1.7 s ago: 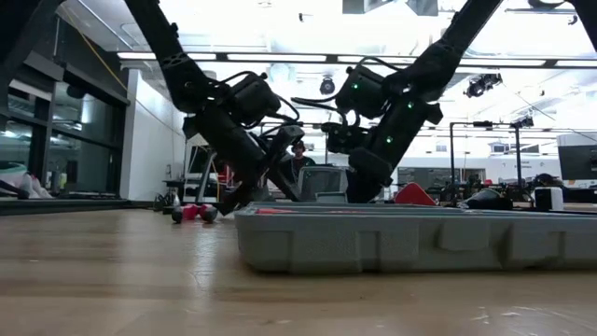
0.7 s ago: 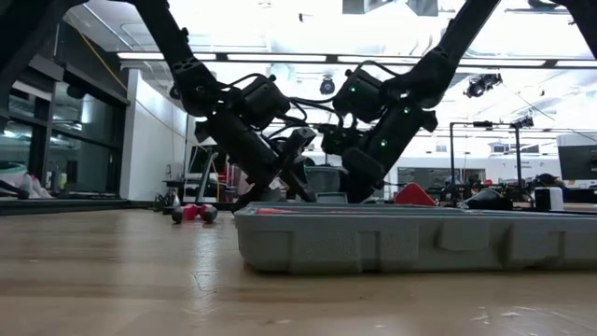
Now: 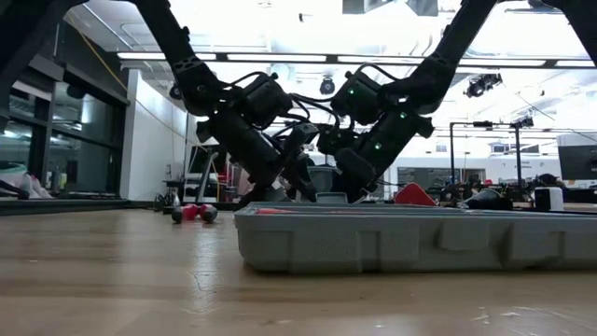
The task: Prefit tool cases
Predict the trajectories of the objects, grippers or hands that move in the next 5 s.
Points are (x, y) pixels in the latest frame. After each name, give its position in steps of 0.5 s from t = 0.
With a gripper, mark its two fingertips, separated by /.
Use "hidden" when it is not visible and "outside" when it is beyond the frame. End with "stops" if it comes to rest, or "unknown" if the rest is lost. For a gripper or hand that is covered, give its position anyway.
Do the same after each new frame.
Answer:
grey plastic tool case: (422, 238) (422, 238) (422, 238) (422, 238) (422, 238) (421, 238) (419, 238) (413, 237) (404, 234) (397, 232) (393, 232)
hex key set in red holder: hidden hidden hidden (312, 175) (335, 153) (337, 194) (336, 195) (334, 196) (332, 197) stops
robot's left gripper: (300, 232)/(314, 219) (304, 228)/(306, 227) (306, 224)/(306, 223) (308, 173)/(309, 173) (329, 149)/(330, 148) (331, 204)/(331, 203) (326, 207)/(328, 206) (325, 208)/(328, 205) (325, 205)/(328, 202) (324, 205)/(326, 202) (316, 206)/(319, 203)
robot's right gripper: (320, 220)/(320, 220) (320, 220)/(320, 220) (331, 215)/(331, 215) (349, 196)/(349, 196) (377, 171)/(377, 171) (356, 176)/(356, 176) (346, 178)/(346, 178) (342, 193)/(342, 193) (338, 200)/(338, 200) (340, 203)/(340, 203) (339, 214)/(339, 214)

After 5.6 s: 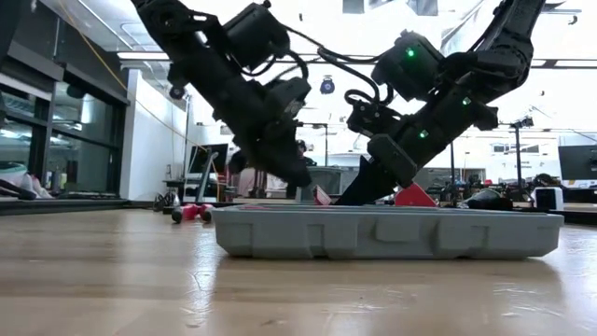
grey plastic tool case: (387, 232) (388, 232) (397, 233) (406, 233) (407, 233) (397, 234) stops
robot's left gripper: (306, 183)/(308, 182) (315, 192)/(317, 191) (309, 210)/(312, 209) (318, 222)/(321, 220) (304, 187)/(306, 186) (271, 206)/(273, 206) (285, 215)/(287, 215) (276, 181)/(278, 181) (276, 181)/(278, 179) (276, 171)/(277, 168) (249, 166)/(250, 162)
robot's right gripper: (341, 216)/(341, 216) (340, 215)/(340, 215) (339, 204)/(339, 204) (335, 207)/(335, 207) (347, 189)/(347, 189) (359, 208)/(359, 208) (340, 207)/(340, 207) (323, 170)/(323, 170) (272, 129)/(272, 129) (269, 87)/(269, 87) (268, 120)/(268, 120)

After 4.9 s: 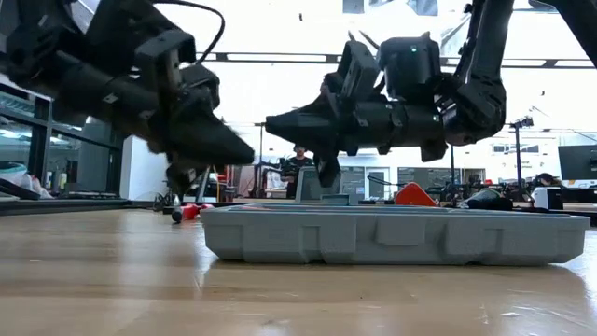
grey plastic tool case: (394, 235) (388, 235) (382, 234) (377, 233) (380, 233) (382, 233) (381, 233) stops
robot's left gripper: (253, 159)/(254, 155) (249, 167)/(250, 163) (249, 167)/(249, 163) (250, 167)/(251, 163) (250, 167)/(251, 164) (250, 168)/(251, 164) (251, 167)/(251, 163) (253, 167)/(253, 164) (288, 186)/(288, 186) (295, 219)/(295, 219) (302, 219)/(303, 218)
robot's right gripper: (268, 122)/(268, 122) (254, 142)/(254, 142) (253, 110)/(253, 110) (252, 163)/(252, 163) (252, 139)/(252, 139) (253, 107)/(253, 107) (240, 150)/(240, 150) (245, 122)/(245, 122) (334, 190)/(334, 190) (349, 211)/(349, 211) (349, 211)/(349, 211)

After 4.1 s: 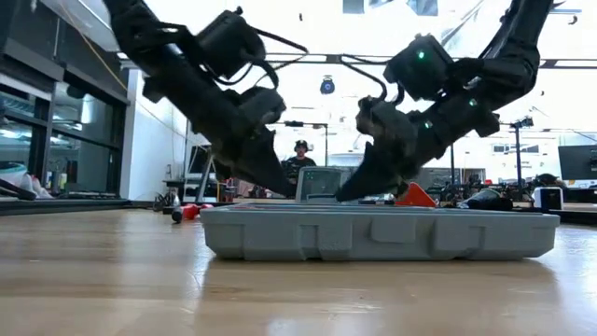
grey plastic tool case: (380, 233) (378, 233) (376, 232) (375, 231) (384, 232) (391, 233) stops
robot's left gripper: (291, 192)/(291, 192) (297, 222)/(297, 222) (302, 219)/(302, 219) (305, 217)/(305, 217) (306, 218)/(306, 218) (310, 214)/(310, 214) (315, 206)/(315, 206) (292, 128)/(292, 128) (224, 105)/(224, 105) stops
robot's right gripper: (338, 196)/(338, 196) (350, 212)/(350, 212) (348, 209)/(348, 209) (343, 205)/(343, 205) (343, 184)/(343, 184) (290, 128)/(290, 128) (282, 128)/(282, 128) (284, 133)/(284, 133) (253, 132)/(253, 132) (251, 158)/(251, 158) (245, 119)/(245, 119)

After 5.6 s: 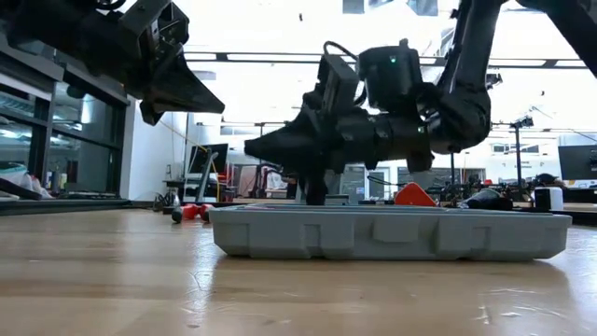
grey plastic tool case: (390, 233) (386, 232) (383, 231) (383, 231) (386, 232) (388, 233) (387, 233) (403, 238) stops
robot's left gripper: (224, 107)/(224, 107) (224, 107)/(224, 107) (228, 110)/(228, 110) (304, 174)/(304, 174) (321, 230)/(321, 230) (327, 213)/(327, 213) (326, 183)/(326, 183) (327, 201)/(330, 194) (291, 190)/(298, 185) (203, 173)/(221, 164) (163, 222)/(185, 219)
robot's right gripper: (247, 146)/(247, 146) (247, 119)/(247, 119) (255, 104)/(255, 104) (345, 190)/(345, 190) (370, 211)/(370, 211) (370, 182)/(370, 182) (372, 184)/(372, 184) (376, 188)/(376, 188) (388, 202)/(388, 202) (412, 189)/(412, 189) (414, 185)/(414, 185)

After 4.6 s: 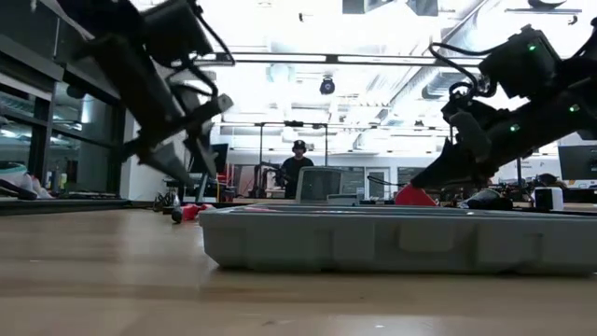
grey plastic tool case: (405, 240) (405, 240) (405, 240) (405, 240) (405, 240) (405, 240) (405, 240) (405, 240) (402, 240) (390, 241) (390, 241)
pliers with red and black handles: (194, 214) (192, 208) (191, 203) (244, 155) (317, 137) (340, 191) (344, 197) (340, 209) (340, 209) hidden hidden
robot's left gripper: (196, 185)/(215, 177) (160, 224)/(181, 223) (172, 214)/(175, 215) (246, 165)/(247, 164) (312, 150)/(312, 149) (324, 202)/(324, 202) (327, 201)/(328, 201) (320, 201)/(320, 200) (276, 132)/(279, 131) (243, 141)/(248, 139) (230, 149)/(233, 152)
robot's right gripper: (413, 185)/(413, 185) (414, 185)/(414, 185) (412, 181)/(412, 181) (403, 162)/(403, 162) (400, 156)/(400, 156) (401, 157)/(401, 157) (401, 157)/(401, 157) (399, 150)/(399, 150) (383, 146)/(383, 146) (342, 228)/(342, 228) (362, 130)/(362, 130)

